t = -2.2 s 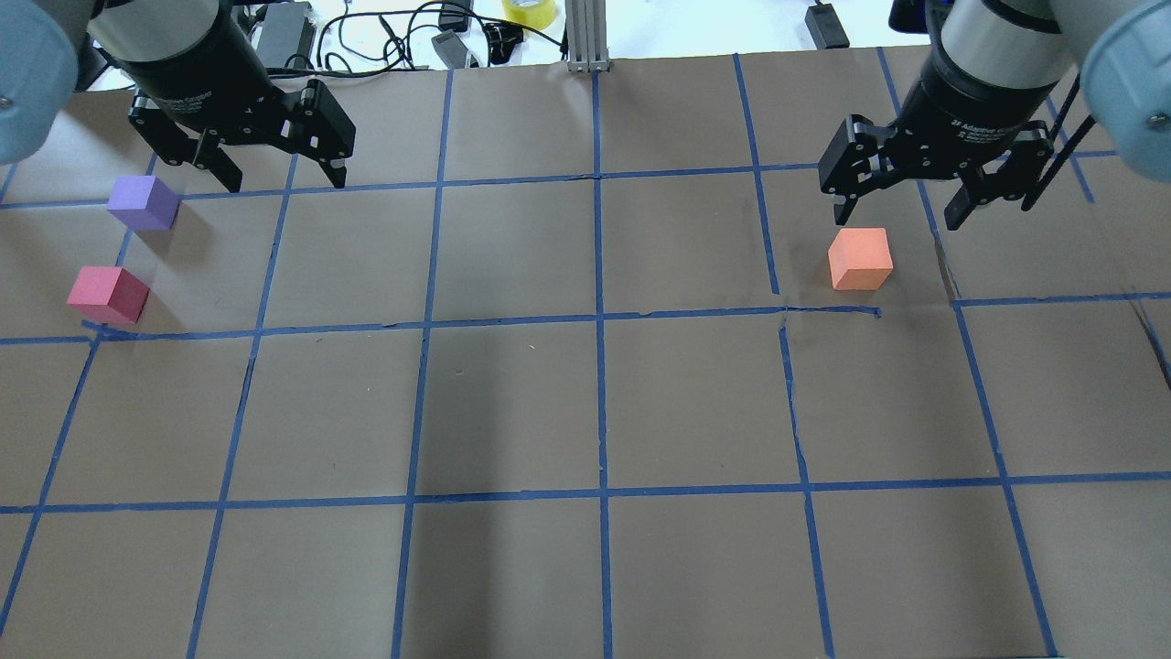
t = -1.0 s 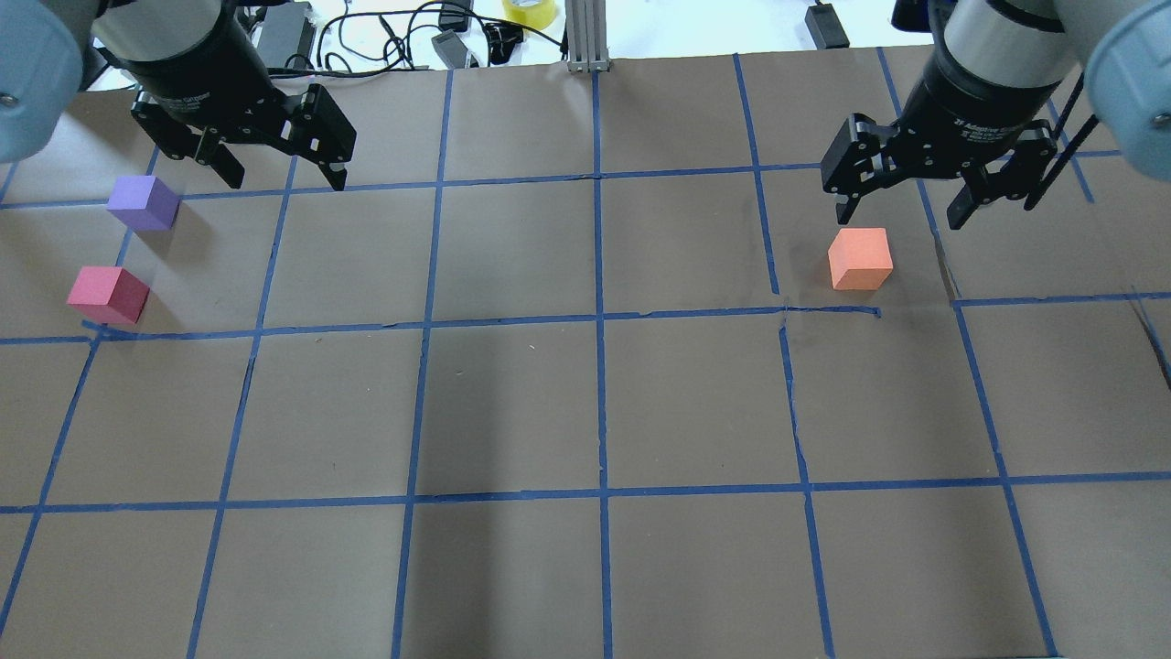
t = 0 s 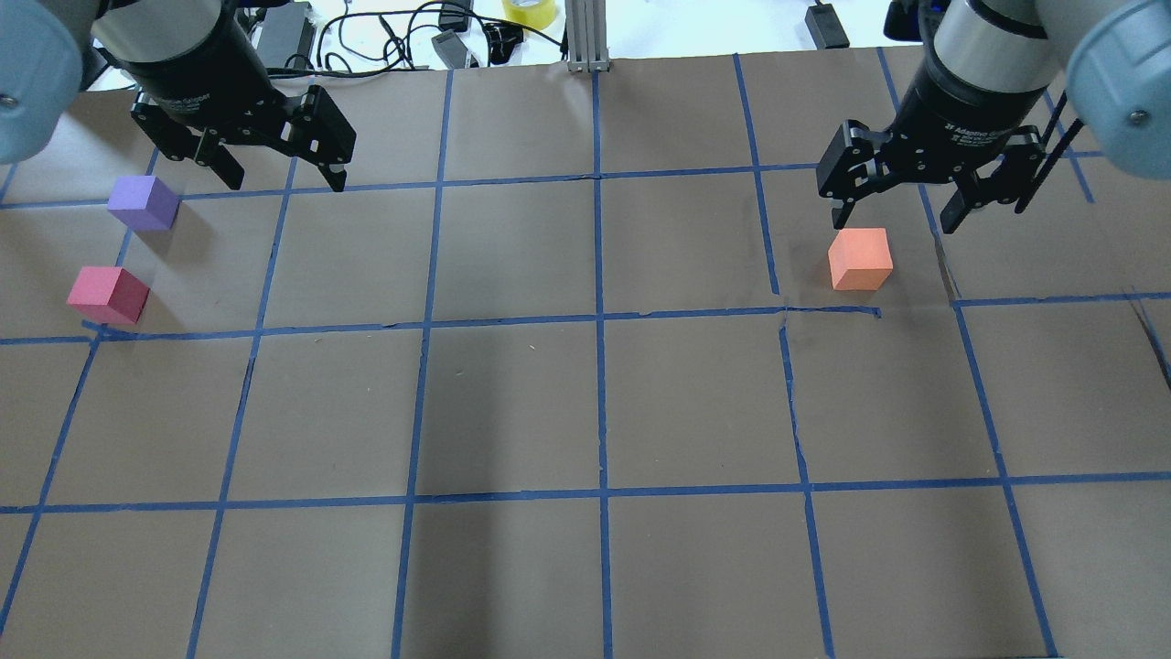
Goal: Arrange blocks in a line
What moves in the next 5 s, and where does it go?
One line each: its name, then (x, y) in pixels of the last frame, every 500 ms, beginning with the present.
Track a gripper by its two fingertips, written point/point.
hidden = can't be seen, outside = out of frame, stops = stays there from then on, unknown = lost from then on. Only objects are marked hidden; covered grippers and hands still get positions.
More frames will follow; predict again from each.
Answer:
orange block: (860, 258) (860, 258) (860, 258) (860, 258) (860, 258) (860, 258) (860, 258) (864, 255) (819, 226) (741, 207) (655, 222)
robot's right gripper: (842, 220)/(943, 224) (870, 226)/(967, 227) (886, 208)/(975, 205) (864, 199)/(940, 193) (849, 227)/(917, 221) (836, 235)/(901, 232) (836, 248)/(899, 244) (846, 253)/(884, 252) (827, 218)/(866, 216) (730, 199)/(769, 198) (637, 210)/(674, 212)

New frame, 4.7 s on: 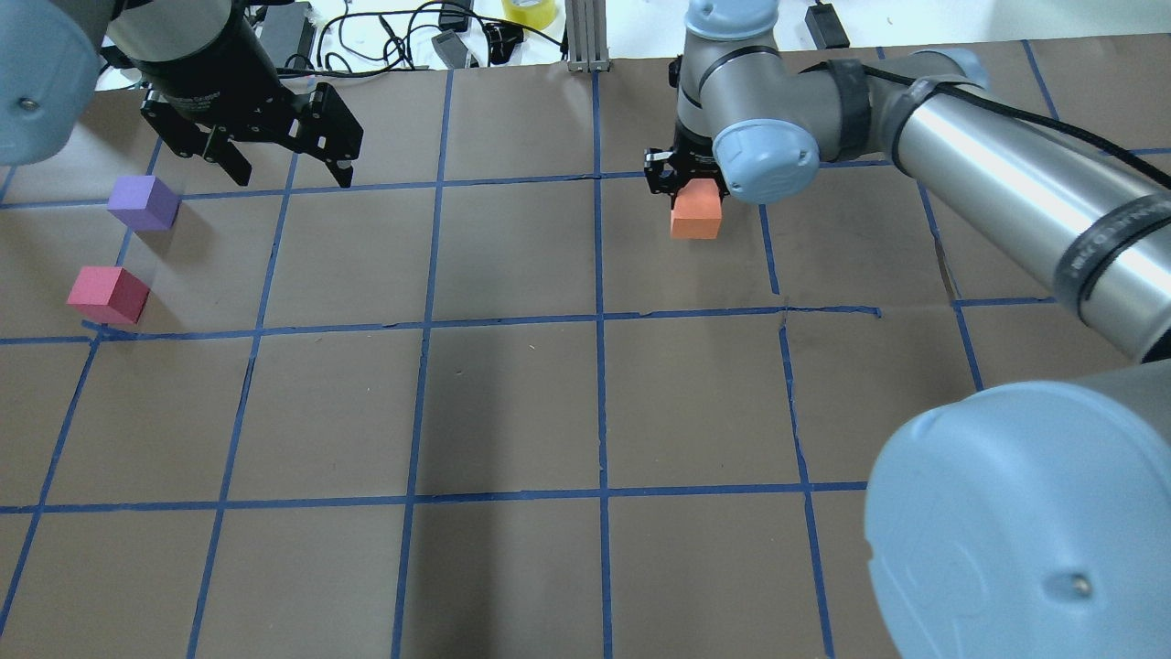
orange block: (695, 209) (624, 232) (596, 247) (572, 261) stops
robot's left gripper: (253, 179)/(345, 180) (252, 179)/(345, 180) (252, 179)/(345, 180) (252, 179)/(345, 179) (252, 179)/(345, 179) (254, 180)/(347, 181) (289, 194)/(371, 194) (343, 221)/(412, 221) (375, 212)/(440, 212) (479, 220)/(544, 220) (524, 241)/(588, 240)
robot's right gripper: (686, 202)/(725, 201) (613, 222)/(649, 225) (580, 244)/(616, 248) (562, 252)/(598, 257) (543, 250)/(603, 258) (582, 205)/(650, 212) (695, 166)/(775, 171) (772, 159)/(864, 167) (780, 153)/(873, 159) (789, 177)/(883, 177) (798, 196)/(893, 196)

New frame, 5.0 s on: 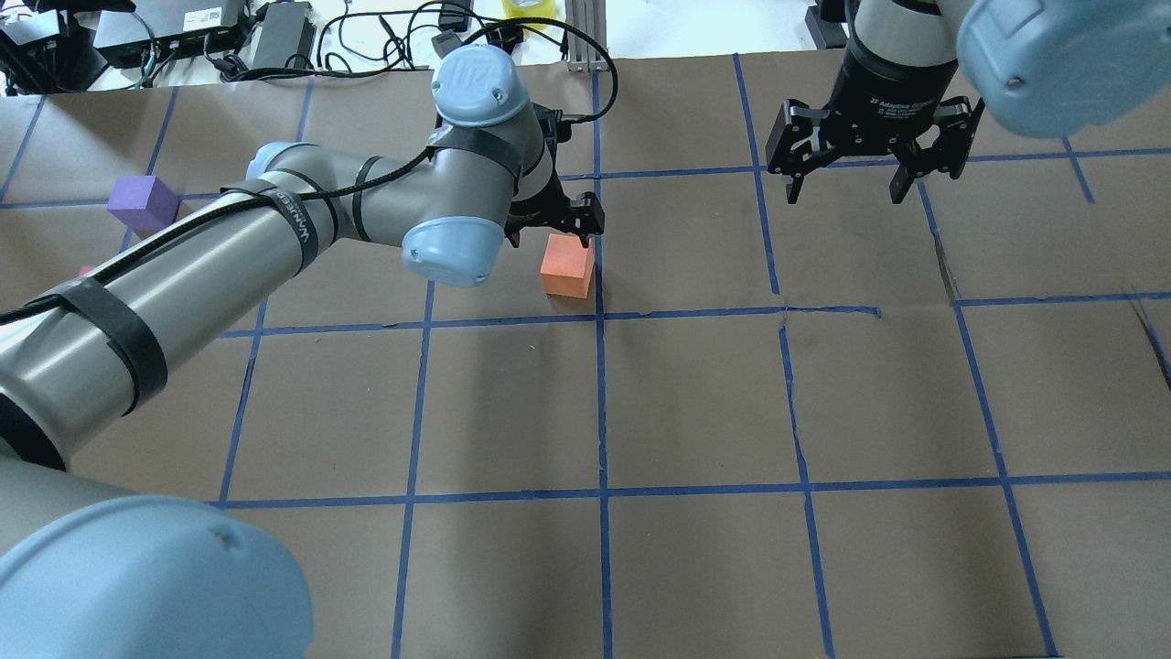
orange block: (567, 265) (567, 265) (567, 265) (566, 266) (562, 267) (546, 242) (459, 207) (389, 200) (289, 206) (181, 215) (147, 218)
robot's left gripper: (524, 240)/(587, 239) (540, 249)/(601, 250) (540, 256)/(600, 260) (539, 257)/(597, 262) (548, 264)/(583, 267) (543, 243)/(577, 245) (448, 203)/(482, 199) (344, 197)/(377, 192) (263, 202)/(297, 199) (173, 208)/(206, 211) (117, 210)/(150, 214)
robot's right gripper: (797, 196)/(892, 196) (806, 193)/(901, 195) (807, 198)/(902, 201) (807, 199)/(902, 201) (811, 201)/(907, 202) (812, 202)/(908, 203) (823, 203)/(920, 201) stops

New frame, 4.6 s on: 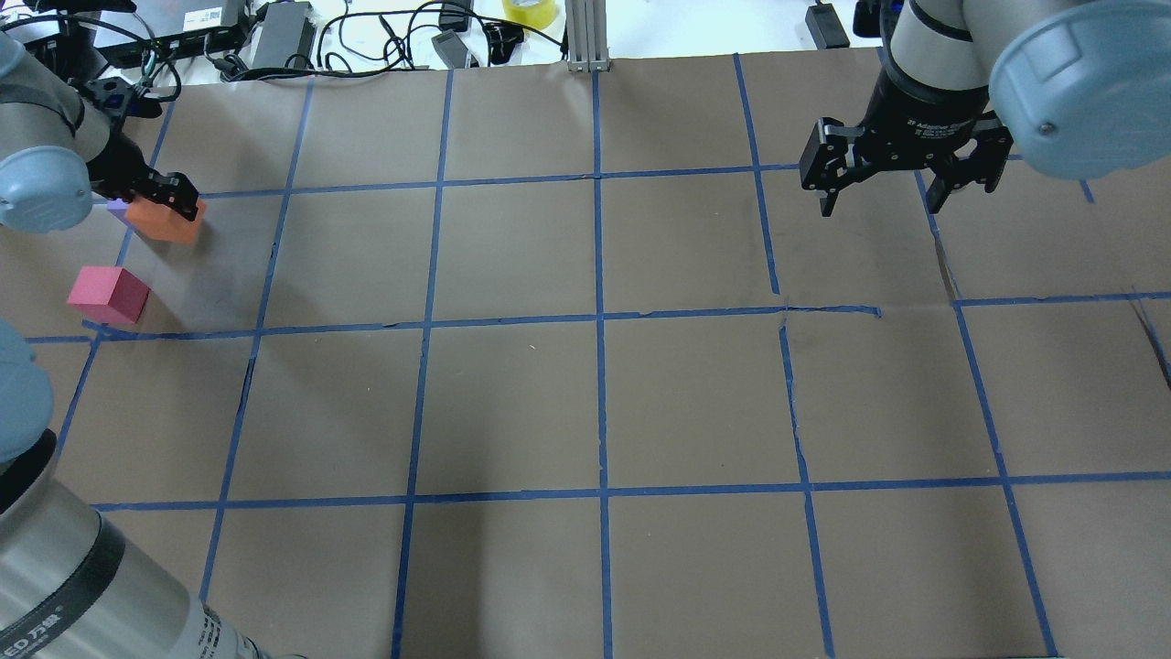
orange block: (165, 216) (144, 218) (124, 220) (103, 221) (114, 233) (127, 244) stops
robot's left gripper: (160, 209)/(193, 213) (112, 208)/(145, 212) (93, 211)/(127, 214) (95, 220)/(128, 221) (104, 229)/(136, 229) (118, 242)/(149, 242) stops

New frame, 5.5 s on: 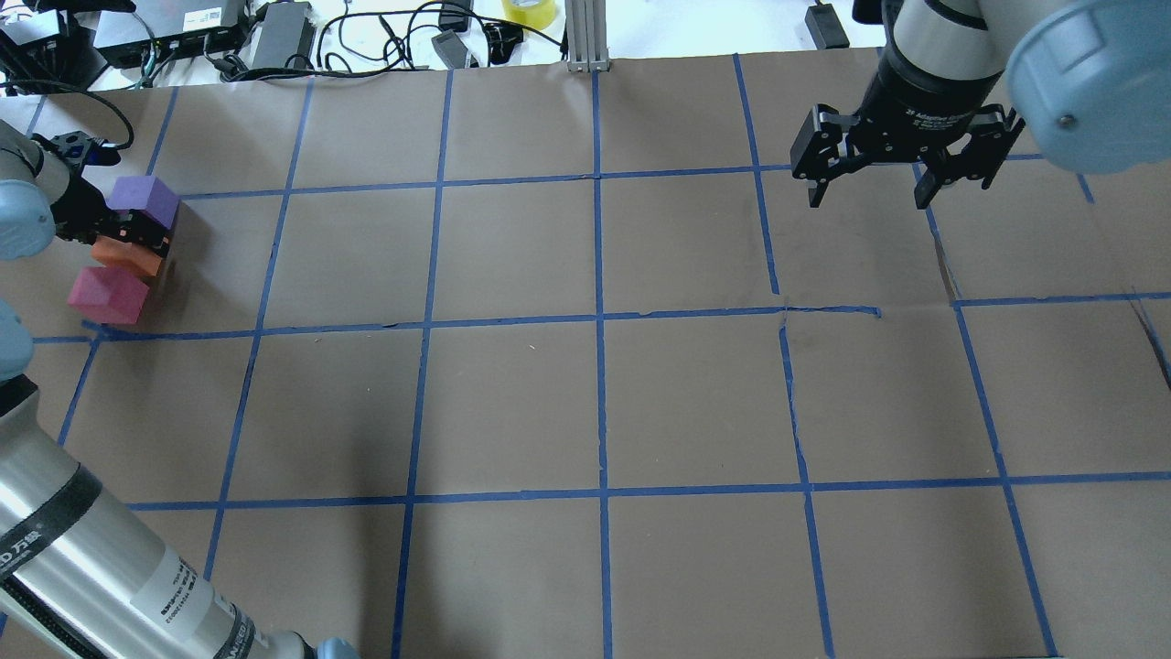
robot's left gripper: (111, 247)/(164, 249) (97, 238)/(152, 241) (73, 214)/(132, 219) (19, 187)/(86, 192) outside/(14, 189) outside/(13, 207) (78, 180)/(175, 162) (282, 190)/(377, 170) (290, 143)/(386, 143) (235, 123)/(332, 118) (231, 149)/(328, 143)

